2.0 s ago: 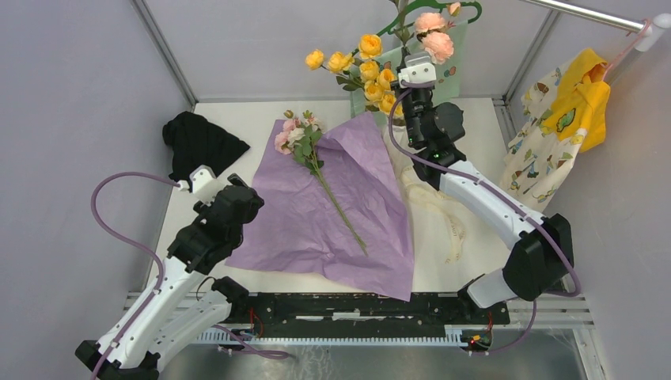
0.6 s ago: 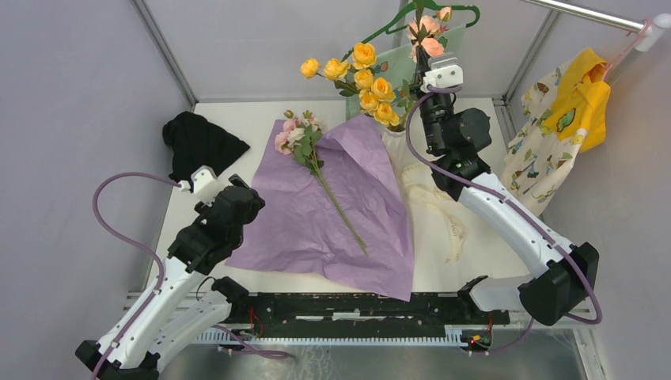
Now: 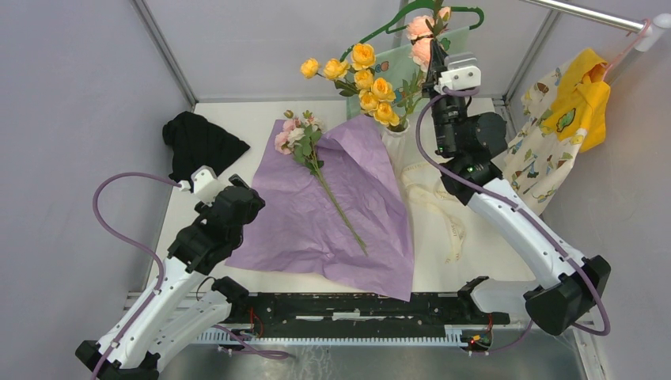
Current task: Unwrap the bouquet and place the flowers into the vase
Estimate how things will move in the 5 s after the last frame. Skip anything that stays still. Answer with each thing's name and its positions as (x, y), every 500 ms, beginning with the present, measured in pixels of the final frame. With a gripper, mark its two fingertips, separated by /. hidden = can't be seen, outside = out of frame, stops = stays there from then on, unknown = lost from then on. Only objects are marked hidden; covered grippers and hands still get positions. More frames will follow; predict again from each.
pale peach single rose: (432, 38) (431, 38) (431, 38) (430, 38) (415, 39) (408, 44) (409, 42) (391, 45) (387, 54) (383, 63) (381, 73)
robot's right gripper: (434, 39)/(434, 39) (440, 39)/(440, 39) (434, 42)/(434, 42) (434, 36)/(434, 36) (418, 36)/(418, 36) (415, 32)/(415, 32) (418, 28)/(418, 28) (403, 52)/(403, 52) (395, 64)/(395, 64) (388, 78)/(388, 78) (384, 93)/(384, 93)

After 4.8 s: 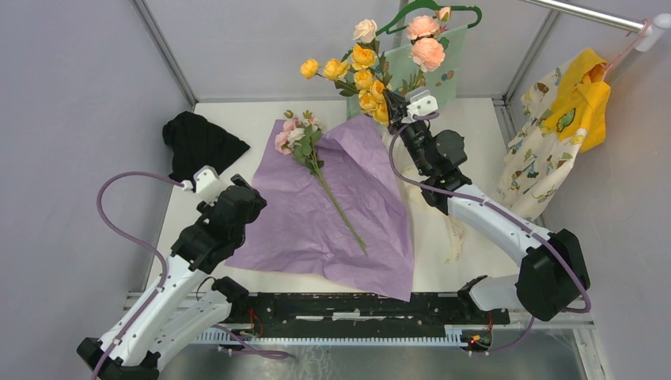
pale peach single rose: (380, 69) (384, 80) (392, 86) (400, 94) (391, 104) (391, 108) stops
robot's left gripper: (234, 208)/(255, 191) (233, 207)/(254, 191) (233, 207)/(254, 191) (233, 207)/(254, 191) (234, 207)/(254, 191) (234, 207)/(254, 191) (234, 207)/(255, 191) (235, 206)/(256, 189) (221, 204)/(242, 185) stops
robot's right gripper: (385, 89)/(385, 89) (386, 99)/(386, 99) (392, 105)/(392, 105) (394, 112)/(394, 112) (388, 119)/(402, 116) (393, 116)/(417, 110) (408, 131)/(435, 124) (381, 160)/(401, 146) (313, 174)/(327, 161) (305, 176)/(316, 167) (322, 176)/(332, 169)

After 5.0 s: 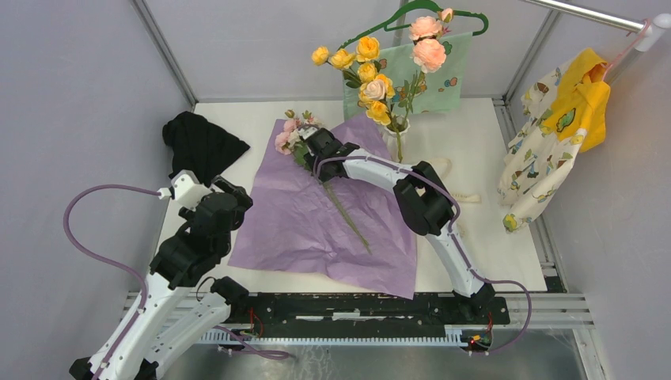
white rose stem: (324, 177) (326, 176) (328, 175) (331, 158) (380, 109) (429, 68) (420, 54) (417, 46) (416, 54) (418, 67) (419, 73)
robot's right gripper: (321, 177)/(331, 170) (321, 176)/(322, 175) (326, 175)/(326, 175) (324, 161)/(324, 161) (381, 123)/(381, 123) (420, 85)/(420, 85) (427, 43)/(427, 43) (417, 18)/(417, 18) (410, 50)/(410, 50) (406, 82)/(406, 82) (404, 96)/(404, 96)

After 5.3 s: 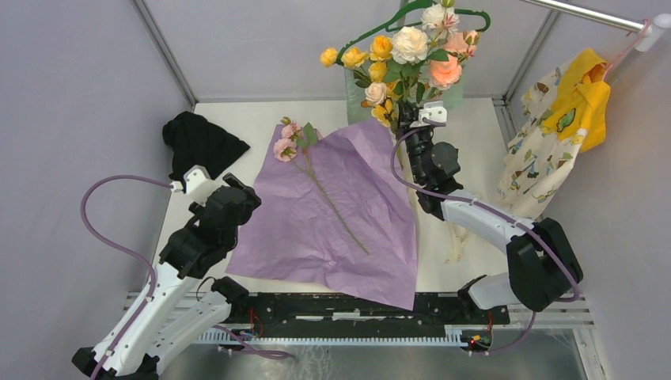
pale peach single rose: (389, 112) (374, 111) (366, 121) (380, 109) stops
pink rose stem: (316, 180) (316, 180) (316, 180) (316, 180) (316, 180) (316, 180) (316, 180) (315, 180) (315, 180) (314, 175) (313, 160)
robot's left gripper: (230, 206)/(251, 189) (230, 207)/(251, 189) (229, 207)/(251, 190) (229, 207)/(250, 190) (229, 207)/(250, 190) (218, 202)/(239, 184) (200, 207)/(220, 186) stops
robot's right gripper: (401, 99)/(402, 99) (388, 106)/(403, 103) (382, 108)/(407, 102) (390, 99)/(420, 92) (414, 106)/(447, 94) (352, 132)/(370, 99) (275, 170)/(290, 150) (302, 189)/(316, 176) (309, 181)/(322, 171) (313, 182)/(315, 181) (312, 162)/(312, 162)

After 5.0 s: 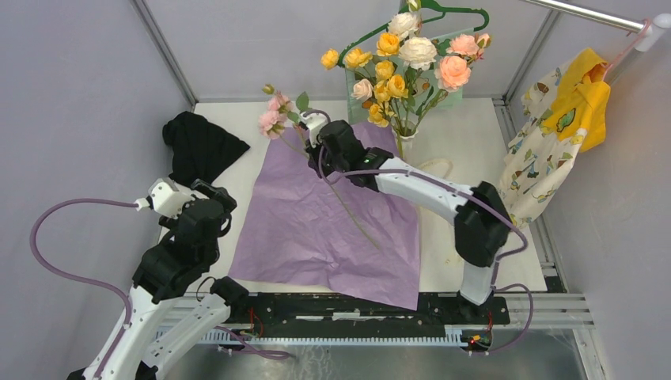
pale peach single rose: (381, 110) (381, 110) (381, 110) (381, 110) (381, 110) (380, 110) (379, 111) (378, 111) (378, 114) (362, 126) (369, 139)
white rose stem: (410, 73) (410, 73) (410, 73) (410, 73) (410, 73) (411, 74) (416, 75) (421, 75) stops
pink rose stem: (313, 160) (337, 109) (397, 78) (429, 48) (431, 45) (429, 65) (424, 73) (419, 81) (418, 90) (421, 90) (412, 96)
robot's left gripper: (202, 209)/(222, 189) (208, 208)/(229, 188) (218, 205)/(238, 185) (222, 204)/(243, 185) (224, 204)/(245, 185) stops
robot's right gripper: (312, 162)/(312, 162) (353, 131)/(353, 131) (418, 95)/(418, 95) (430, 43)/(430, 43) (432, 39)/(432, 39) (419, 77)/(419, 77) (413, 99)/(413, 99) (403, 113)/(403, 113) (400, 120)/(404, 120) (387, 129)/(409, 123) (386, 128)/(410, 120)

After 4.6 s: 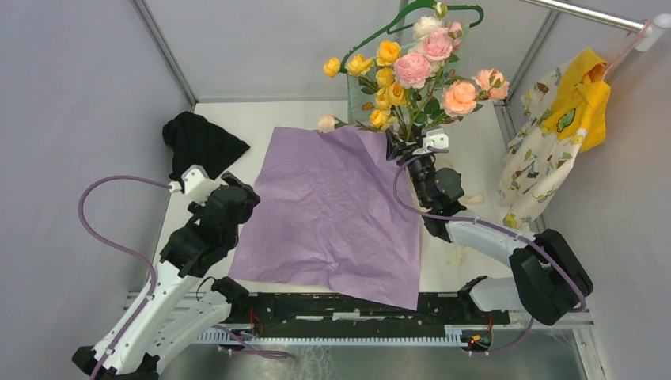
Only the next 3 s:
pale peach single rose: (360, 128) (371, 141) (372, 149) (377, 159) stops
pink rose stem: (421, 90) (410, 97) (408, 97) (398, 97) stops
robot's right gripper: (386, 129)/(409, 123) (386, 129)/(410, 120) (383, 121)/(412, 110) (408, 131)/(440, 113) (407, 135)/(437, 114) (367, 168)/(390, 143) (382, 172)/(406, 144)

